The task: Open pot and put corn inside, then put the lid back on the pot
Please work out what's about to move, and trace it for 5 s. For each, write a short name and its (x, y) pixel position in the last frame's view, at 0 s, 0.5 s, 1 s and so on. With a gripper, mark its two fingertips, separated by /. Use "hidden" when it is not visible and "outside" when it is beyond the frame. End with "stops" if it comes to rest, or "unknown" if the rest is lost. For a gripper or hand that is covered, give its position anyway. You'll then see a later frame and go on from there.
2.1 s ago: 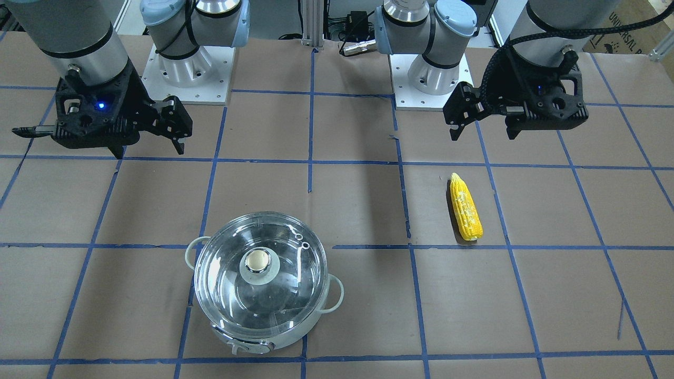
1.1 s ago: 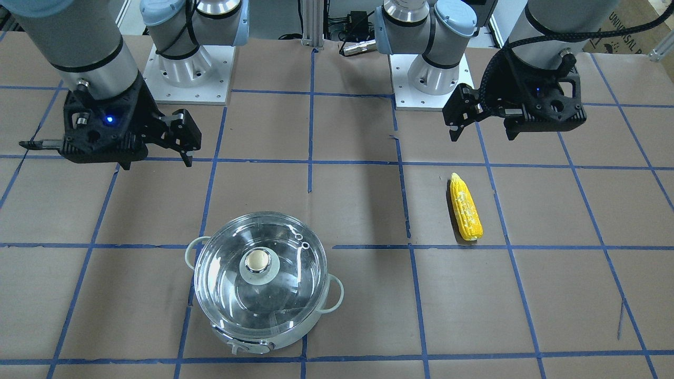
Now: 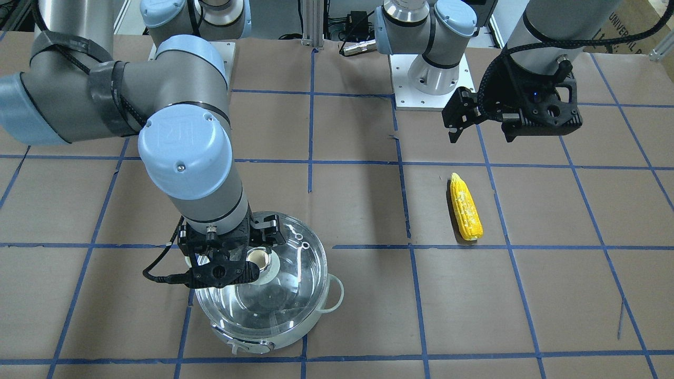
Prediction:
glass pot lid: (260, 272) (260, 272) (260, 272) (261, 271) (260, 268) (246, 251) (222, 229) (186, 204) (150, 179) (129, 166) (129, 170)
robot's left gripper: (504, 139)/(453, 140) (505, 139)/(454, 140) (505, 139)/(454, 140) (506, 139)/(454, 140) (506, 139)/(455, 140) (506, 139)/(455, 140) (506, 142)/(456, 142) (503, 189)/(460, 188) (493, 210)/(457, 209) (483, 216)/(451, 215) (470, 214)/(455, 214)
robot's right gripper: (267, 248)/(215, 254) (271, 260)/(220, 266) (280, 261)/(230, 267) (285, 259)/(239, 266) (277, 263)/(250, 267) (266, 254)/(237, 258) (232, 193)/(201, 198) (162, 147)/(132, 150) (139, 150)/(110, 152) (138, 156)/(109, 158) (138, 159)/(109, 162)

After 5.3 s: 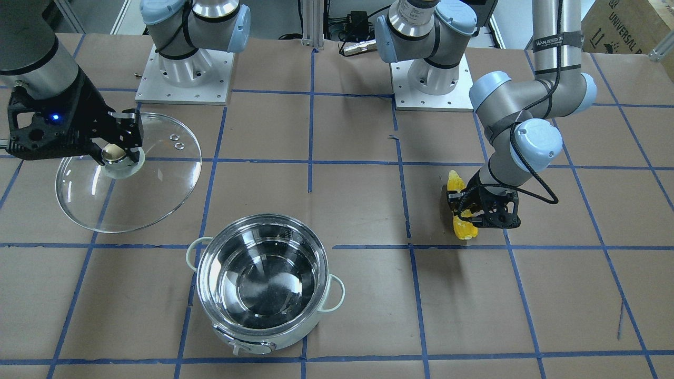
glass pot lid: (128, 172) (125, 172) (121, 173) (117, 174) (117, 174) (118, 175) (128, 179) (151, 189) (174, 199) (215, 229) (253, 259)
yellow corn cob: (461, 205) (409, 226) (357, 246) (305, 266) (293, 275) (284, 282) (278, 286) stops
robot's left gripper: (466, 213)/(454, 213) (442, 212)/(430, 212) (381, 231)/(369, 230) (315, 260)/(303, 259) (290, 273)/(278, 272) (283, 281)/(269, 280) (298, 280)/(256, 277) (326, 267)/(276, 265) (416, 228)/(361, 225) (498, 163)/(443, 158) (513, 141)/(461, 139)
robot's right gripper: (137, 160)/(108, 162) (135, 160)/(106, 163) (131, 160)/(102, 163) (126, 161)/(96, 165) (126, 162)/(96, 165) (127, 163)/(97, 166) (128, 163)/(98, 166) (131, 163)/(101, 165) (174, 179)/(145, 180) (226, 219)/(197, 222) (273, 249)/(245, 254)

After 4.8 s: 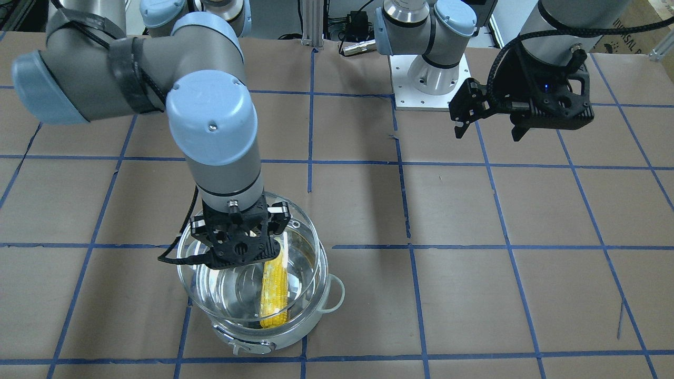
glass pot lid: (249, 257) (261, 263) (266, 267) (265, 269) (264, 270) (260, 271) stops
robot's left gripper: (511, 139)/(459, 137) (511, 148)/(460, 148) (511, 153)/(460, 153) (511, 153)/(460, 153) (511, 153)/(459, 152) (511, 153)/(459, 152) (510, 153)/(459, 152) (510, 152)/(459, 152) (510, 152)/(459, 152) (510, 152)/(459, 152) (502, 151)/(451, 150)
robot's right gripper: (262, 242)/(234, 247) (282, 256)/(255, 262) (282, 259)/(256, 265) (278, 259)/(252, 266) (276, 260)/(250, 267) (269, 263)/(243, 270) (269, 264)/(241, 271) (278, 258)/(229, 268) (223, 210)/(166, 216) (175, 160)/(115, 165) (162, 144)/(103, 148)

